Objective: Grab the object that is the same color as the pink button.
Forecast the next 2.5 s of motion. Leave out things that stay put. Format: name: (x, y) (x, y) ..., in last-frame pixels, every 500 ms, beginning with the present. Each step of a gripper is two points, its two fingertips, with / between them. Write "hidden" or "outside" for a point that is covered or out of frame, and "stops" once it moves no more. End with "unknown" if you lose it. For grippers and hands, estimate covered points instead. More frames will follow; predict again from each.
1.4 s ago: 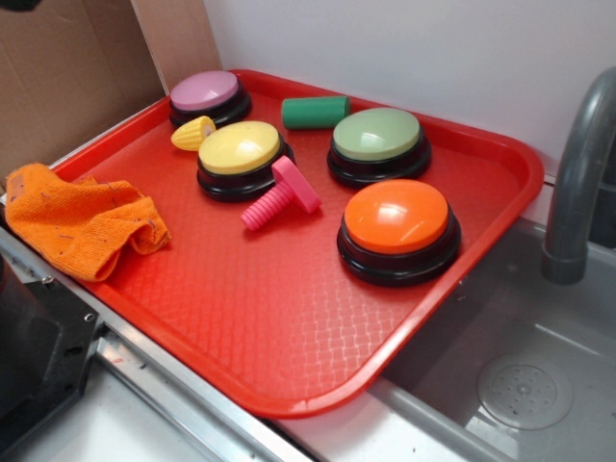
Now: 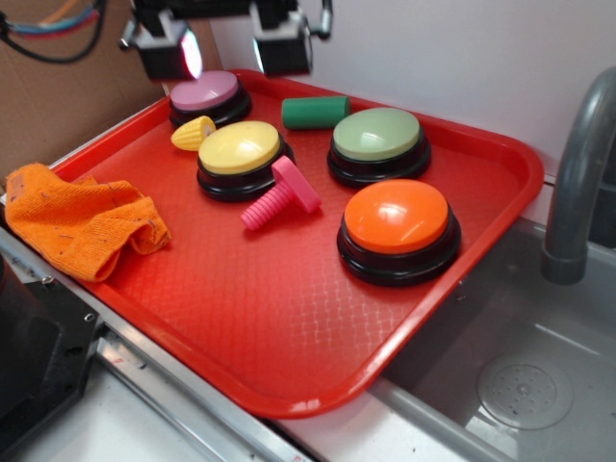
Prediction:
pink plastic toy bolt: (283, 195) (277, 196) (272, 197) (257, 188) (203, 144) (160, 109)
robot's right gripper: (189, 76)/(278, 69) (225, 135)/(305, 129) (245, 186)/(313, 182) (258, 199)/(295, 196) (219, 148)/(258, 153) (125, 84)/(158, 97)

